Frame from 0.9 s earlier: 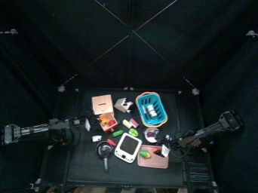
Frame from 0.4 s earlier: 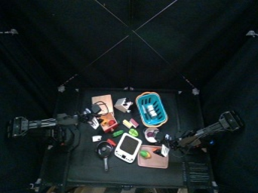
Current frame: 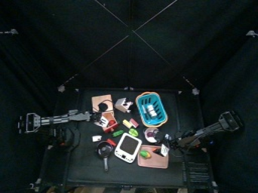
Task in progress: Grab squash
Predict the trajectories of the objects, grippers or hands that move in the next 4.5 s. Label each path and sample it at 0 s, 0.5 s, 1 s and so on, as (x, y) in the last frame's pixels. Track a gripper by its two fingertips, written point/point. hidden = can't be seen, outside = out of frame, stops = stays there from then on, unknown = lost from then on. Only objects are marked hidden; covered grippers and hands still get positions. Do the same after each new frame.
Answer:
robot's left gripper: (105, 121)/(110, 125) (106, 117)/(113, 118) (109, 117)/(117, 118) (110, 119)/(118, 118) (108, 120)/(115, 118) (104, 121)/(112, 119) stops
robot's right gripper: (153, 151)/(155, 143) (152, 151)/(154, 142) (151, 149)/(154, 142) (151, 150)/(153, 142) (152, 149)/(154, 141) (153, 148)/(154, 140) (153, 148)/(154, 140) (152, 147)/(154, 139) (152, 147)/(155, 139) (152, 145)/(155, 137)

